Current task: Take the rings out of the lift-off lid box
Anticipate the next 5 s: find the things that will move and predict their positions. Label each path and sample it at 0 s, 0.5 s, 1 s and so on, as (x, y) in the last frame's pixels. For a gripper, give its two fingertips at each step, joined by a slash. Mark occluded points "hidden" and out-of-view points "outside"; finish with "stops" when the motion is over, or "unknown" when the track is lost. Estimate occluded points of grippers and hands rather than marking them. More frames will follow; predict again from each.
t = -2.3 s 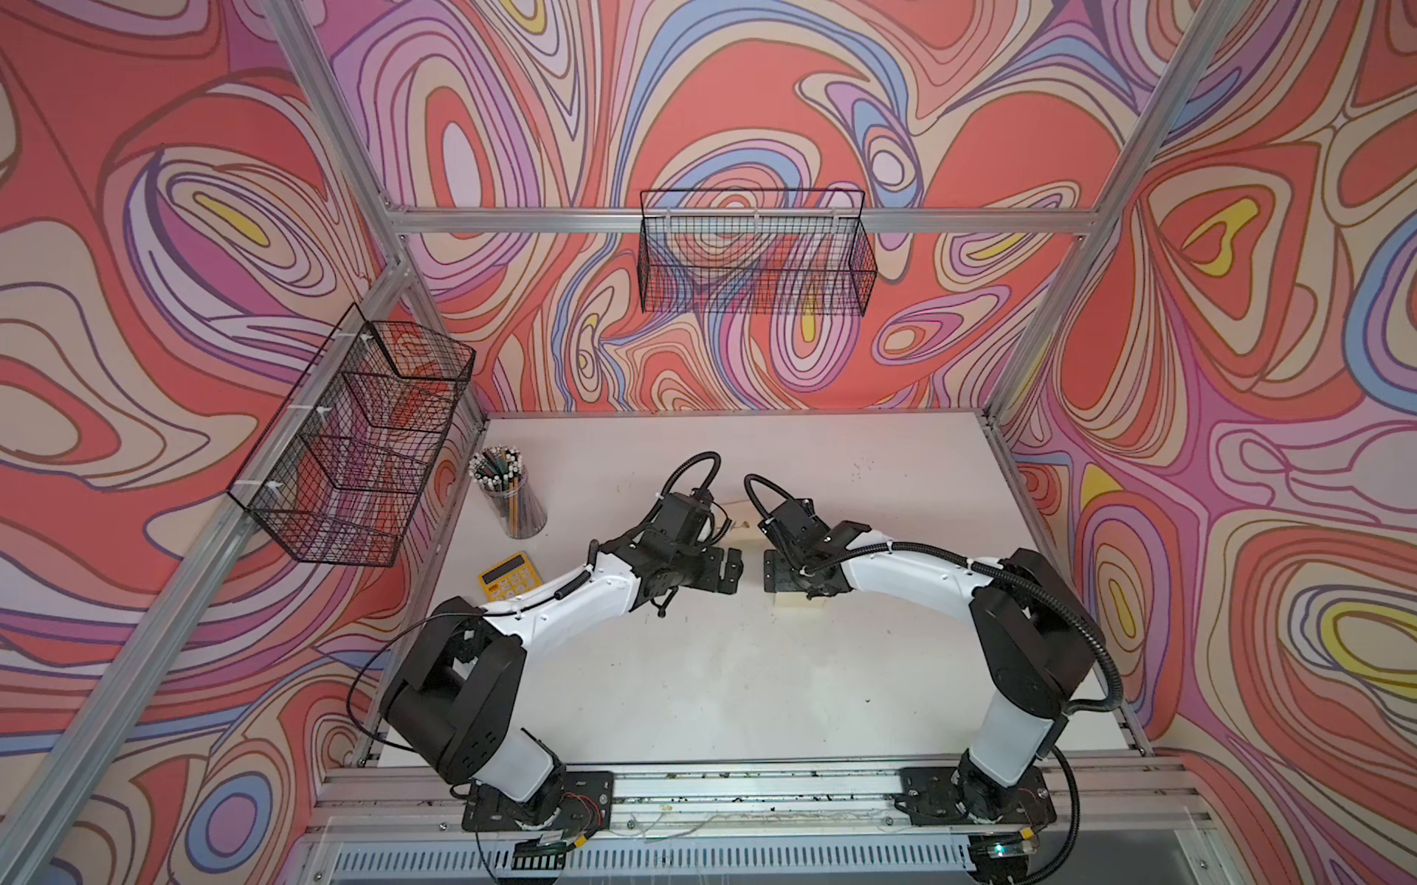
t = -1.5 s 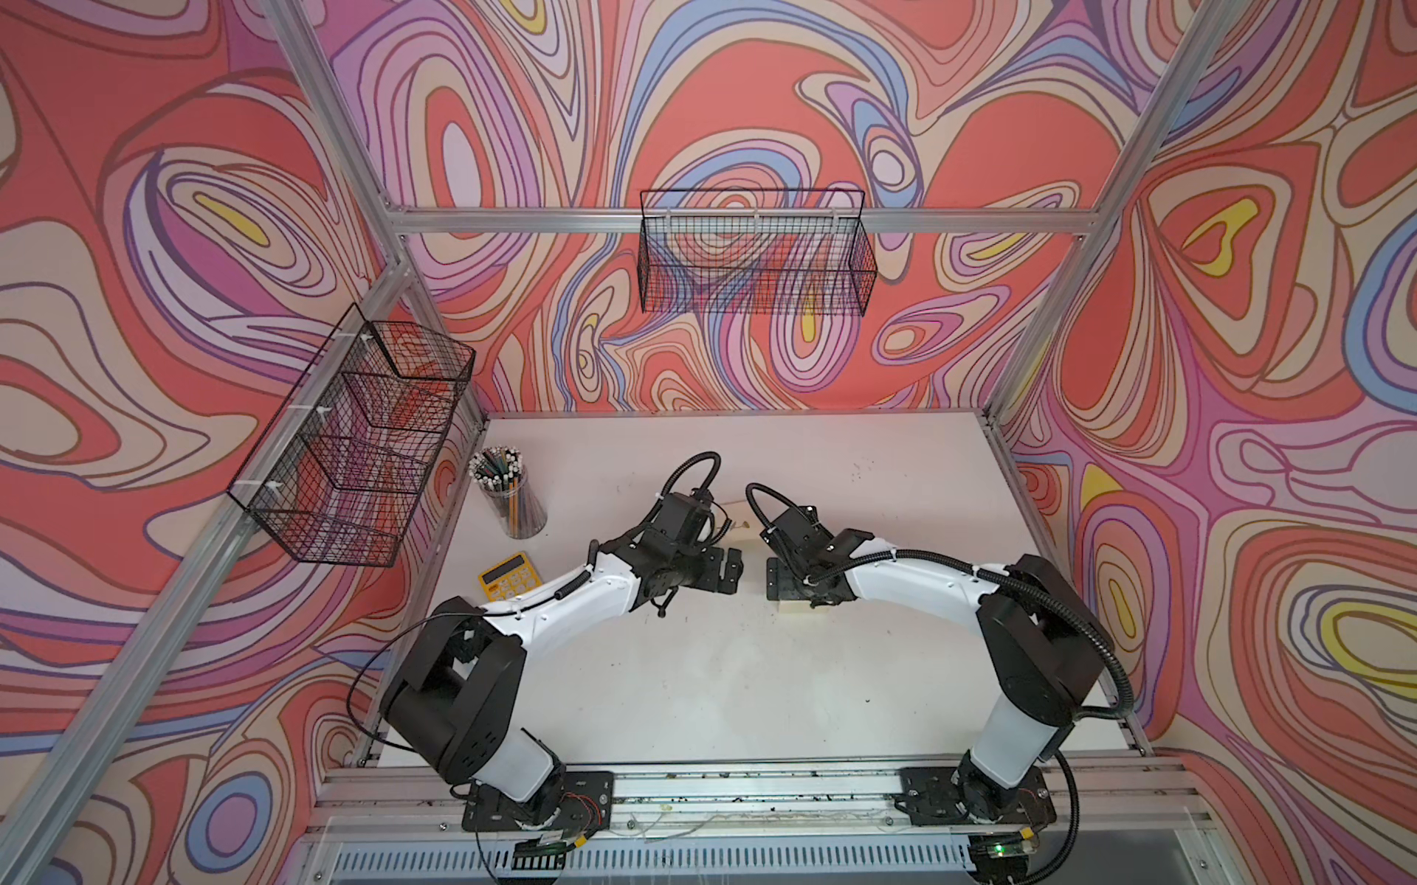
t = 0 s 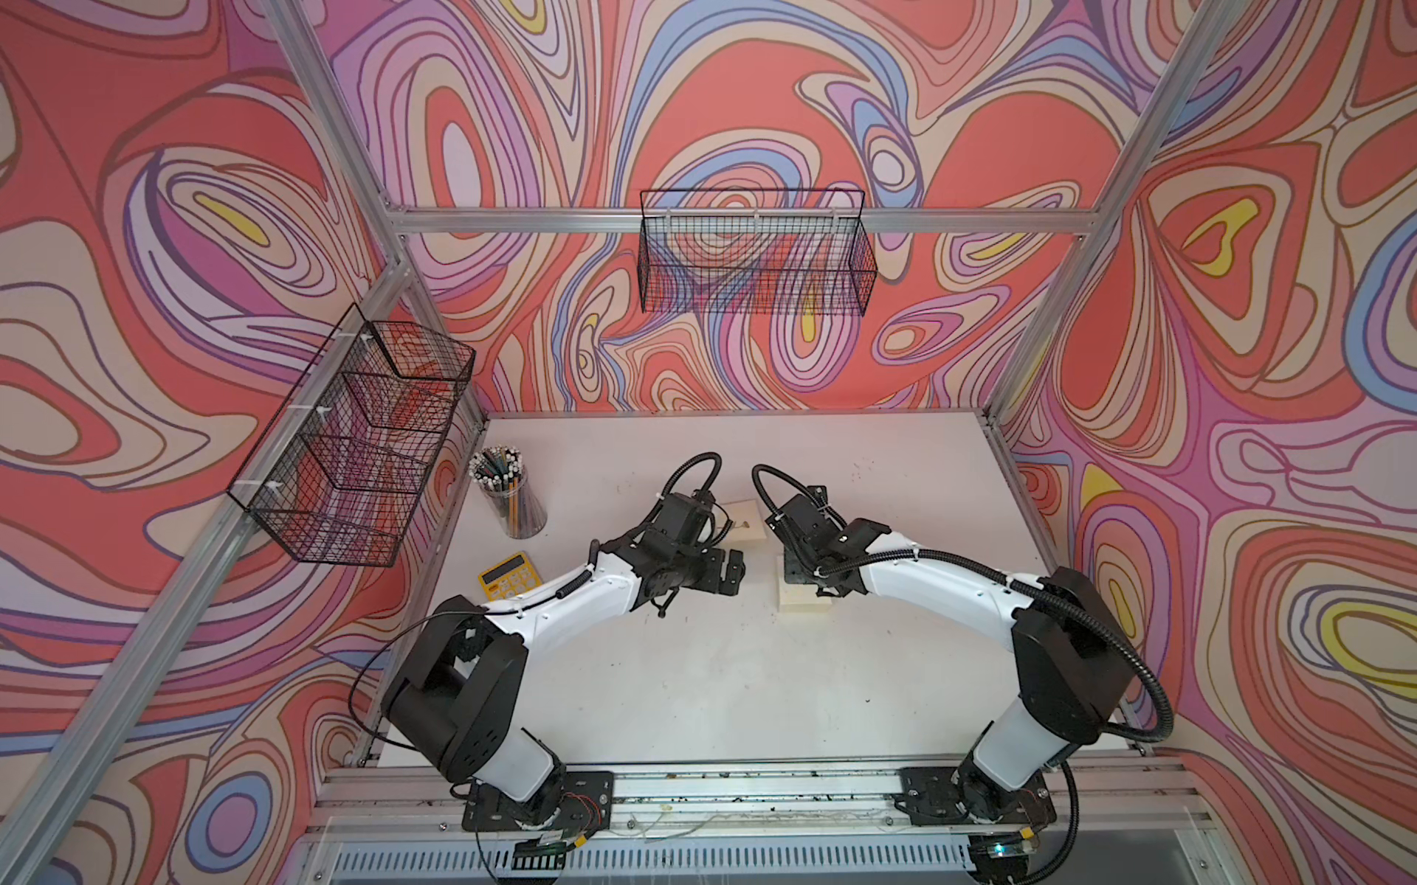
left gripper: (737, 593)/(742, 555) (737, 593)/(742, 555) (738, 593)/(742, 556) (740, 593)/(744, 558) (740, 595)/(744, 558) (740, 595)/(744, 558) (723, 590)/(725, 553) (700, 583)/(698, 548) stops
right gripper: (786, 582)/(786, 553) (784, 581)/(784, 553) (782, 580)/(782, 553) (782, 582)/(782, 555) (785, 593)/(787, 563) (783, 596)/(785, 566) (761, 574)/(761, 544) (732, 546)/(730, 513) (717, 543)/(713, 508) stops

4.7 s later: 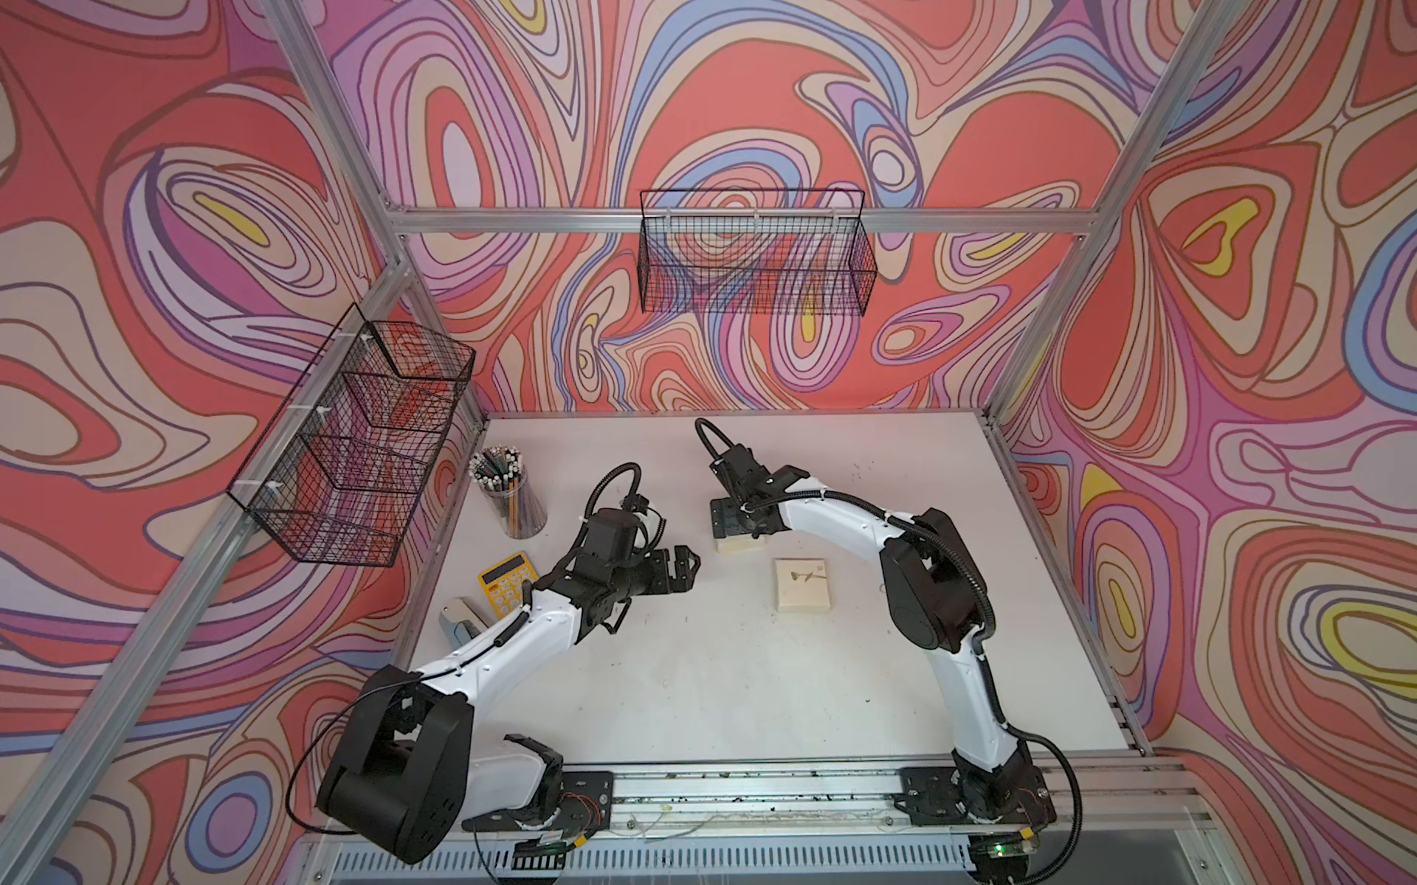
right gripper: (715, 538)/(711, 504) (708, 540)/(706, 507) (704, 553)/(702, 520) (704, 552)/(701, 519) (703, 550)/(699, 517) (703, 547)/(699, 514) (721, 547)/(718, 512) (727, 555)/(726, 522) (733, 564)/(733, 533) stops

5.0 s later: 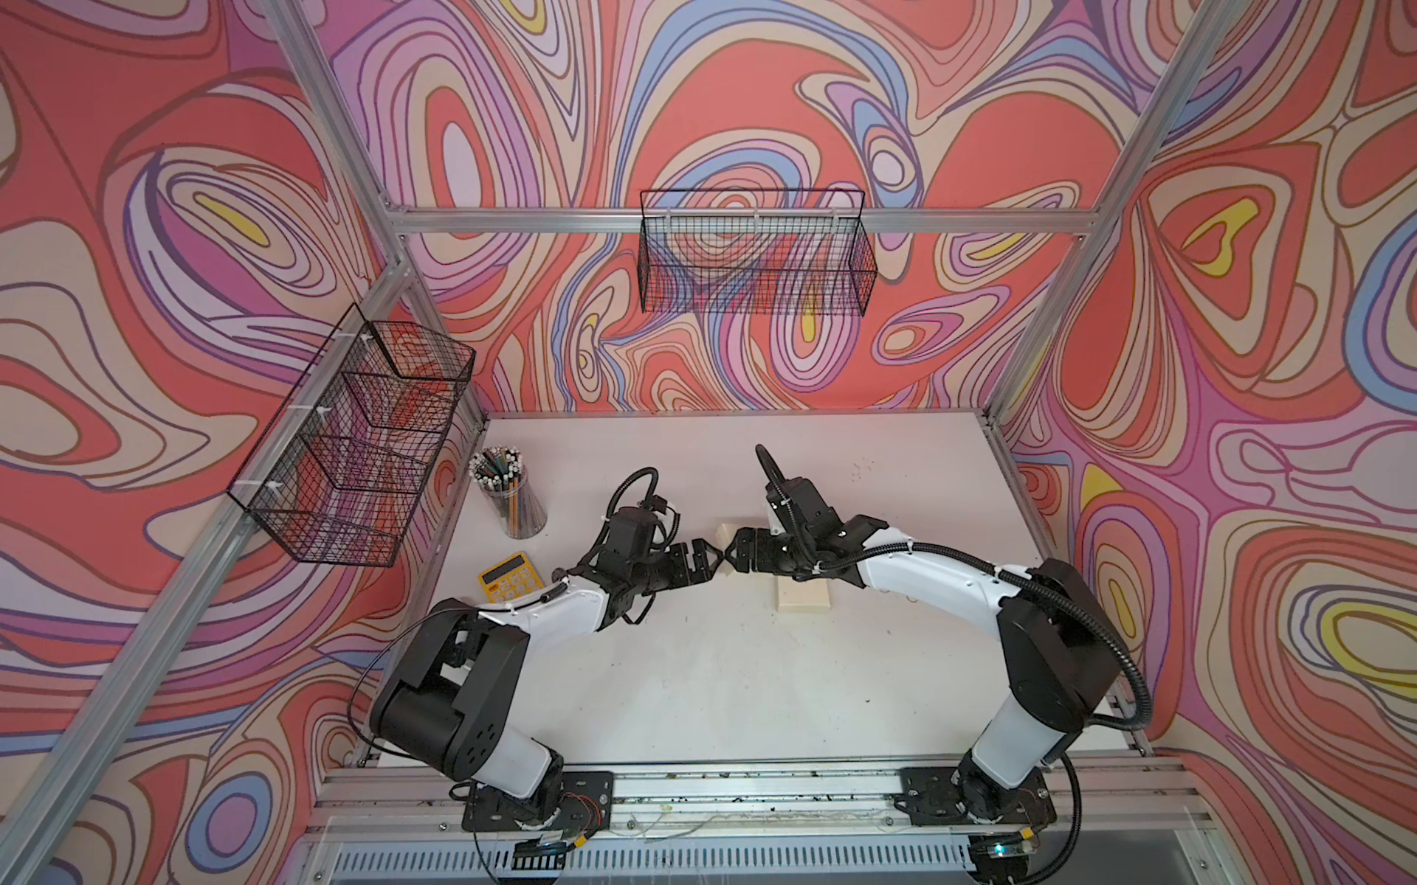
cream square gift box with printed lid: (742, 542) (737, 544) (735, 544) (735, 544) (735, 544) (737, 546) (741, 551) (746, 559) (749, 567) (751, 575) (753, 582)
right gripper: (728, 564)/(728, 538) (725, 564)/(725, 538) (725, 565)/(725, 538) (726, 566)/(726, 538) (726, 563)/(726, 537) (728, 563)/(729, 536) (732, 566)/(734, 539) (735, 568)/(735, 539) (737, 573)/(737, 544) (740, 588)/(740, 560) (744, 604)/(744, 575)

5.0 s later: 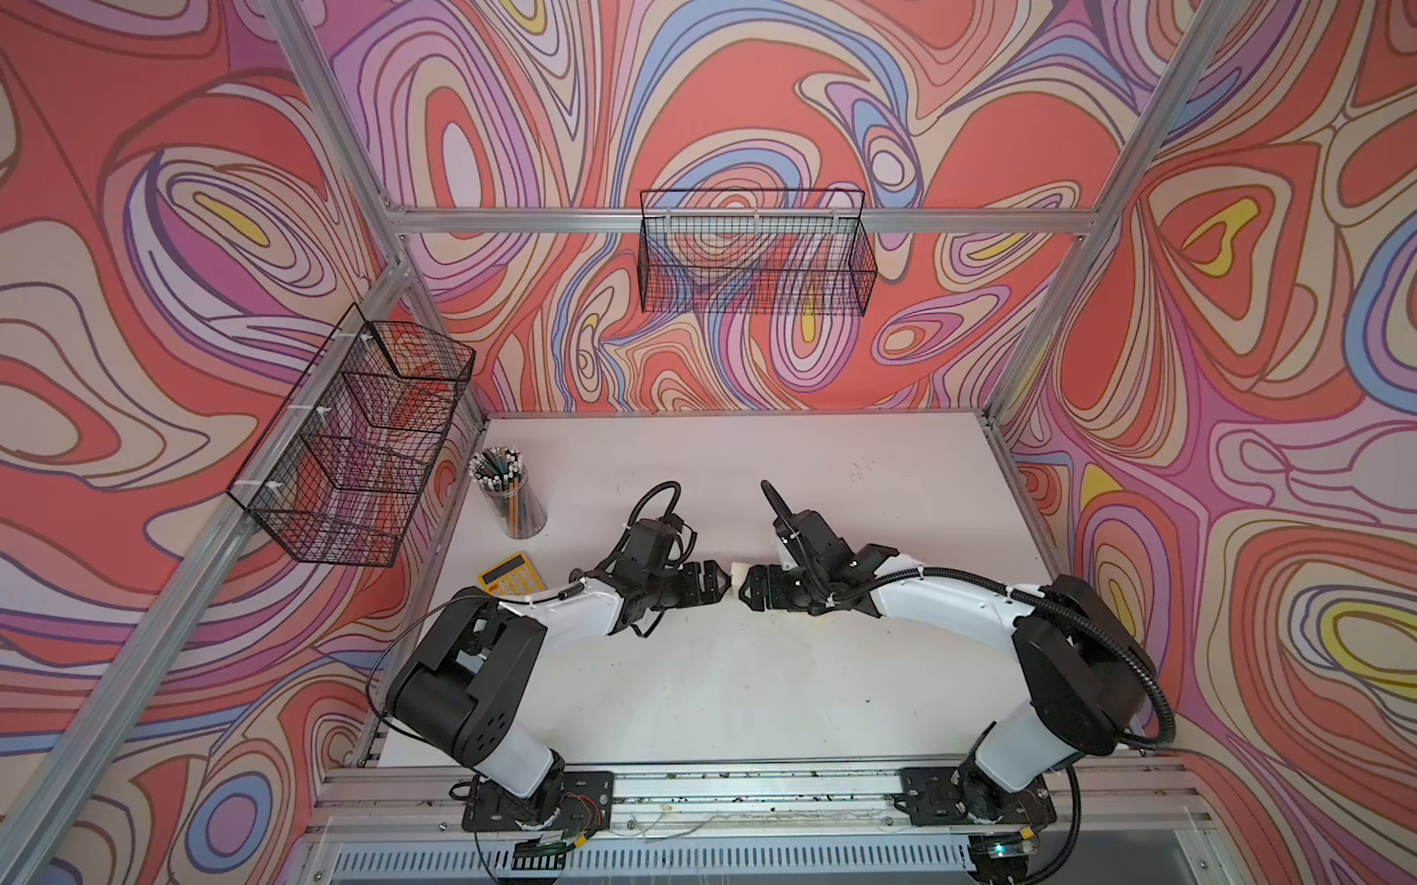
cream square gift box with printed lid: (753, 582) (753, 582) (753, 582) (753, 582) hidden (753, 582) (752, 603) (751, 627) stops
left gripper: (726, 593)/(726, 569) (716, 599)/(716, 571) (710, 604)/(710, 573) (708, 607)/(708, 576) (707, 610)/(707, 579) (702, 615)/(702, 584) (698, 621)/(698, 591) (692, 628)/(692, 596) (683, 633)/(683, 600) stops
right gripper: (744, 604)/(744, 575) (747, 624)/(746, 591) (743, 597)/(743, 564) (740, 598)/(740, 562) (732, 619)/(729, 581) (721, 589)/(719, 553) (727, 590)/(726, 555) (736, 611)/(733, 576) (734, 631)/(719, 599) (736, 644)/(715, 614) (742, 650)/(718, 623)

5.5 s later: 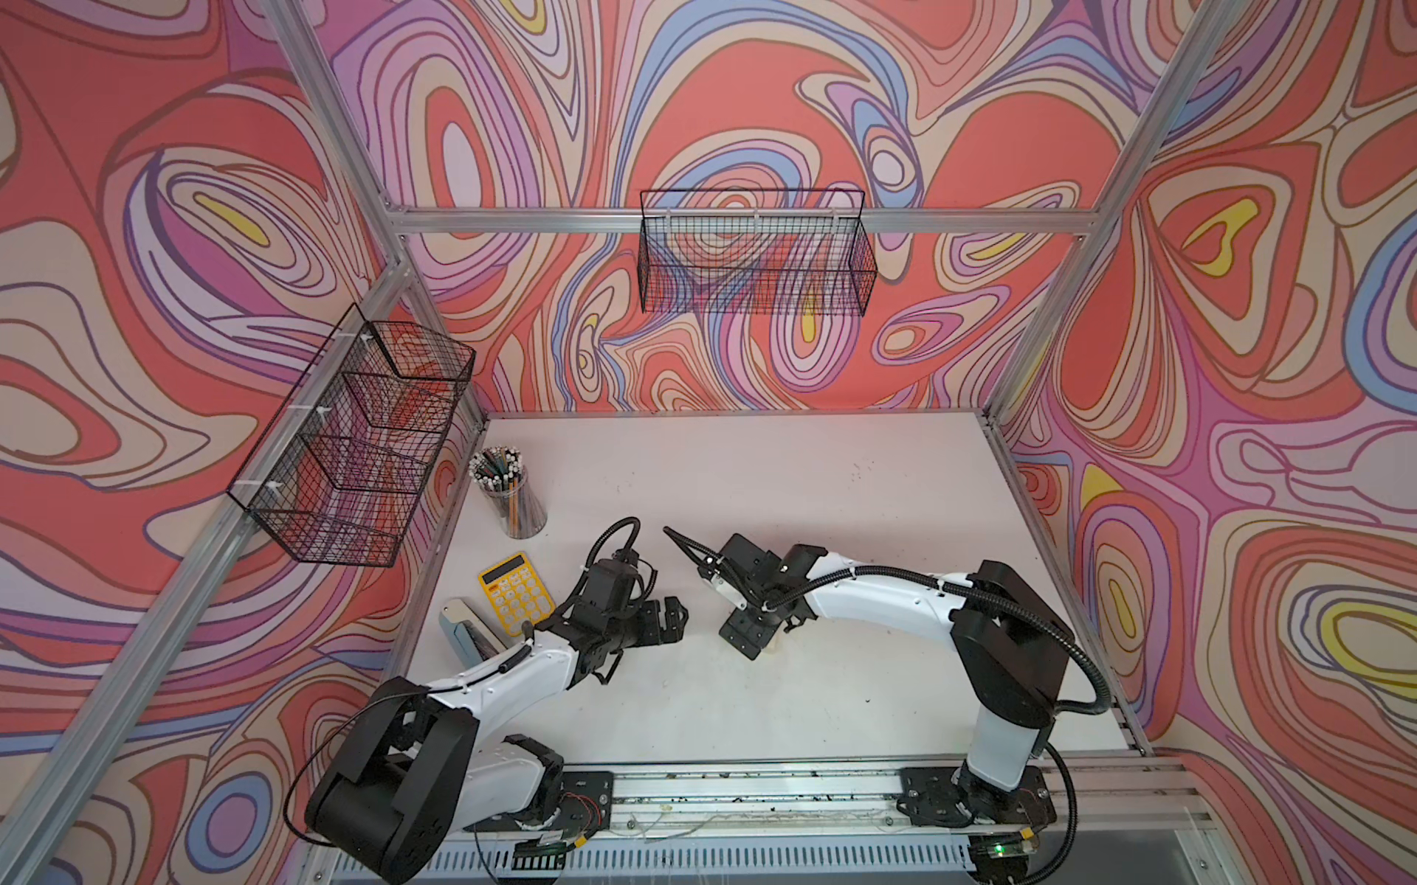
cream square gift box with printed lid: (753, 631) (756, 620) (761, 600) (756, 597) (752, 599) (751, 597) (749, 596) (743, 588) stops
left gripper: (684, 637)/(684, 604) (686, 635)/(686, 602) (692, 628)/(692, 597) (702, 615)/(702, 589) (708, 606)/(708, 581) (711, 602)/(711, 577) stops
right gripper: (748, 657)/(722, 633) (751, 644)/(727, 620) (746, 620)/(727, 593) (730, 610)/(720, 581) stops

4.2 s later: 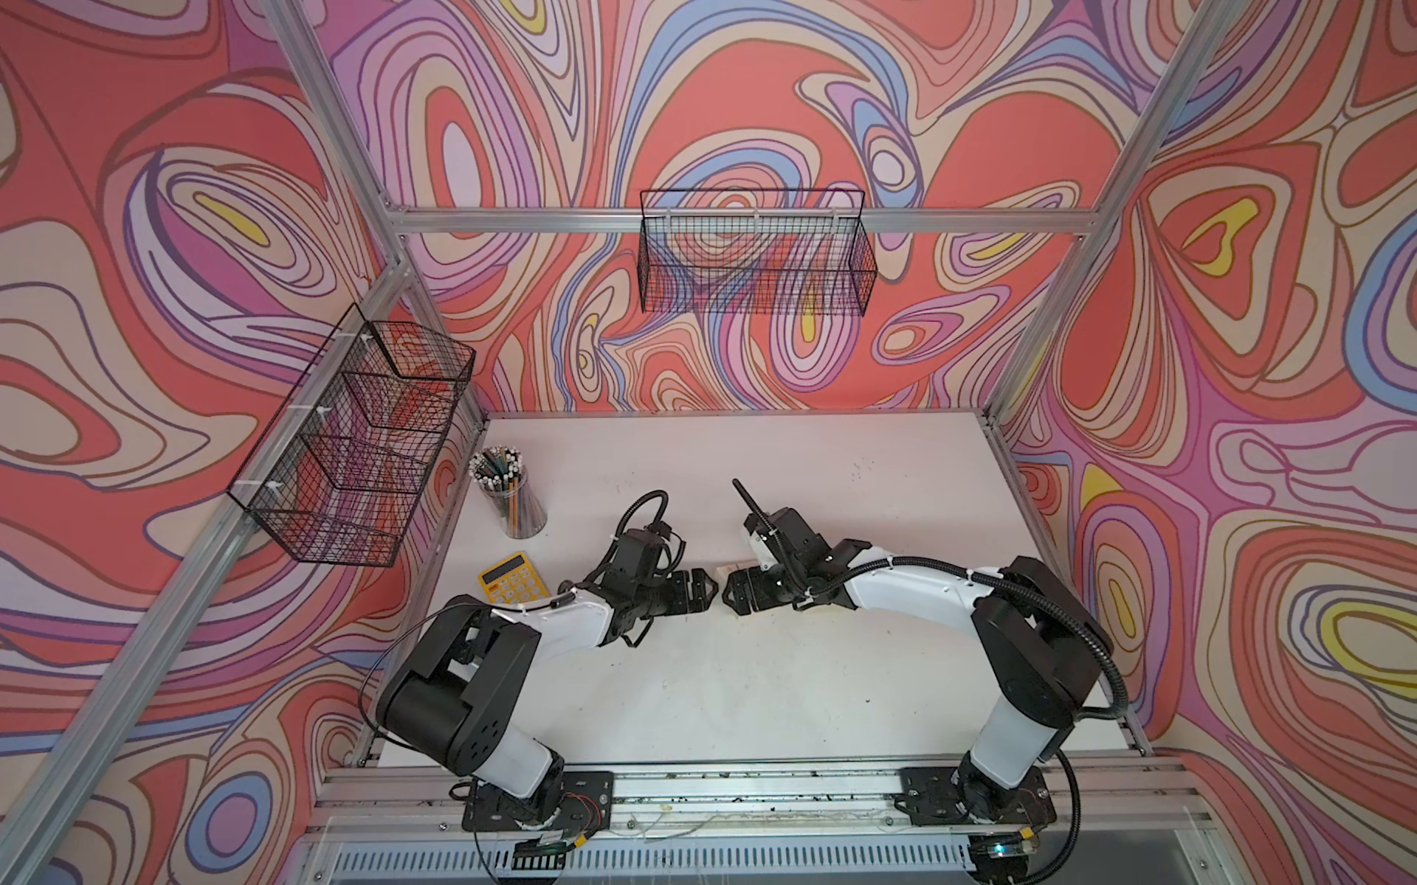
cream square gift box with printed lid: (740, 586) (741, 584) (743, 582) (747, 582) (751, 582) (753, 582) (759, 580) (754, 572) (749, 563) stops

